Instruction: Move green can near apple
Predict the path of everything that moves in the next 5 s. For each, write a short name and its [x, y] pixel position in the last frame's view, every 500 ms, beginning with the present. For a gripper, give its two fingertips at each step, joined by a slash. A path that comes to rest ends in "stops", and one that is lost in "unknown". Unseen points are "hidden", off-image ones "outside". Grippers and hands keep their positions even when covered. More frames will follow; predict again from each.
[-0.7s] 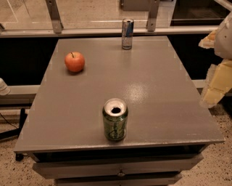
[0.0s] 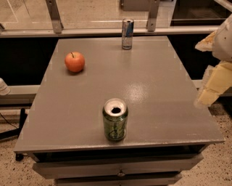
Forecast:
green soda can: [115, 120] [115, 120] [115, 120] [115, 120] [115, 120] [115, 120] [115, 120] [115, 120] [114, 122] [113, 125] [121, 117]
robot gripper: [198, 105]/[196, 47] [180, 111]/[184, 61] [160, 122]/[166, 71] [137, 132]/[144, 76] [118, 142]/[125, 78] [107, 151]/[115, 82] [107, 155]/[116, 87] [105, 158]/[115, 92] [102, 148]/[112, 100] [101, 135]/[110, 106] [110, 121]/[119, 97]

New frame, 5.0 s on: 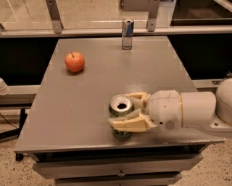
green soda can: [121, 117] [142, 81] [154, 62] [146, 62] [130, 58] [115, 54] [105, 53] [98, 53] [95, 54] [94, 56] [93, 57]
robot gripper: [110, 121]/[119, 97] [131, 84]/[140, 64] [143, 64]/[153, 44] [135, 63]/[145, 45] [120, 59]/[129, 41] [104, 55]/[113, 39] [94, 53]/[103, 39] [88, 53]/[96, 39] [85, 54]/[94, 41] [84, 55]/[92, 43] [82, 56]/[92, 43]

